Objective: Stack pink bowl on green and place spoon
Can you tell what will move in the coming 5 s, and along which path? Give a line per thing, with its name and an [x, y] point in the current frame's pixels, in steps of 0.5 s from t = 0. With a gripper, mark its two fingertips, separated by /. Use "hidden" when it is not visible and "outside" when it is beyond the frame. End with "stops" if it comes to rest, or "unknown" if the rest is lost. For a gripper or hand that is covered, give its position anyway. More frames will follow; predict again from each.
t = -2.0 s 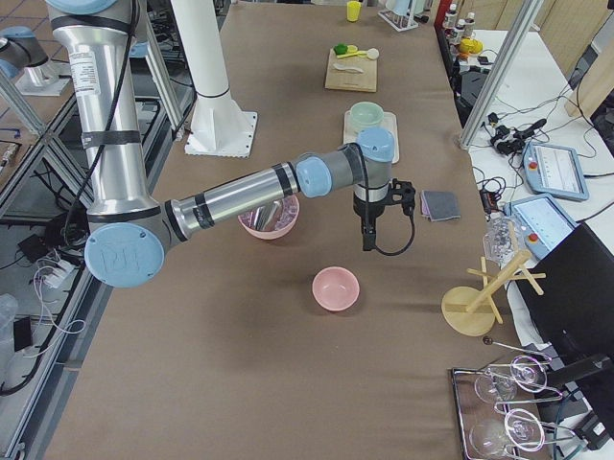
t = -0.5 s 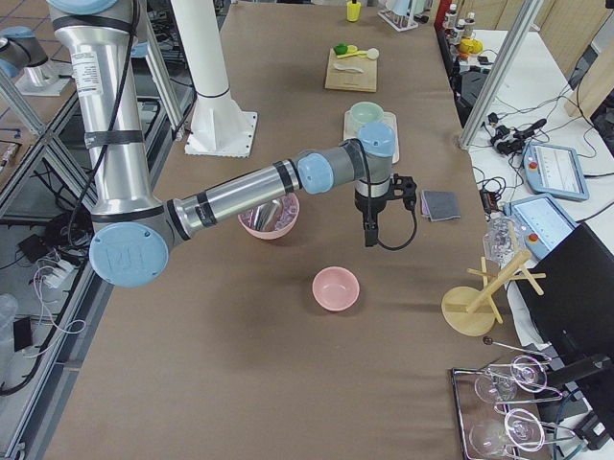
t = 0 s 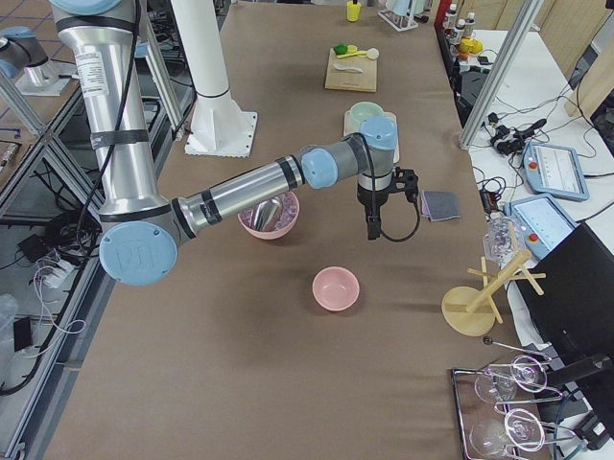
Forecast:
small pink bowl: [336, 288] [336, 288] [336, 288] [336, 288] [336, 288] [341, 281] [347, 273] [356, 254] [373, 195] [382, 149] [376, 128]
robot's left gripper: outside/[351, 6] outside/[353, 6] [354, 3]/[352, 9] [353, 5]/[351, 11] [354, 5]/[353, 12] [354, 5]/[353, 12] [355, 8]/[354, 15] [354, 27]/[354, 36] [353, 48]/[351, 56] [351, 60]/[350, 67] [349, 66]/[348, 71]
robot's right gripper: [368, 213]/[372, 238] [364, 218]/[368, 243] [349, 240]/[354, 266] [347, 277]/[352, 305] [344, 292]/[347, 316] [337, 296]/[338, 315] [339, 301]/[339, 304] [361, 277]/[361, 278] [382, 212]/[383, 213] [380, 156]/[380, 157] [373, 124]/[372, 125]

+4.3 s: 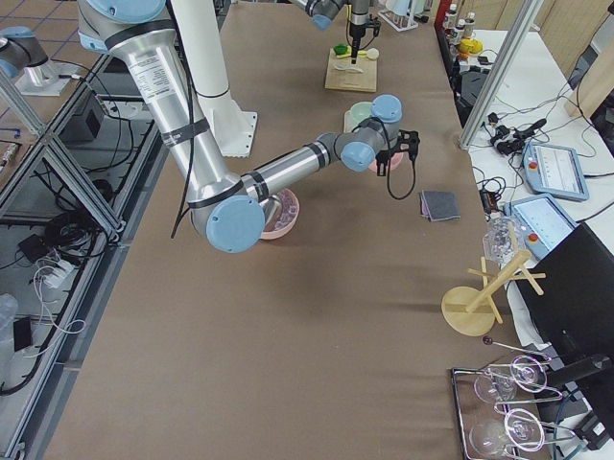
small pink bowl: [385, 156] [378, 135] [371, 114] [366, 101] [366, 105] [366, 109] hidden hidden hidden hidden [366, 111]
white spoon: [347, 68] hidden hidden hidden hidden [371, 73] hidden hidden hidden hidden [376, 111]
robot's left gripper: [351, 58]/[350, 65] [350, 64]/[349, 70] [349, 68]/[348, 71] [350, 70]/[349, 71] [354, 69]/[354, 70] [366, 72]/[366, 73] [376, 85]/[377, 86] [374, 106]/[375, 108] [367, 81]/[369, 87] [363, 35]/[360, 46] [355, 6]/[350, 16]
robot's right gripper: [381, 171]/[381, 172] [375, 131]/[375, 132] [367, 114]/[367, 115] [360, 108]/[360, 109] [364, 110]/[364, 111] [364, 112]/[362, 116] [369, 105]/[361, 123] [380, 133]/[374, 155] [390, 152]/[385, 174] [392, 208]/[395, 233] [384, 258]/[390, 287]

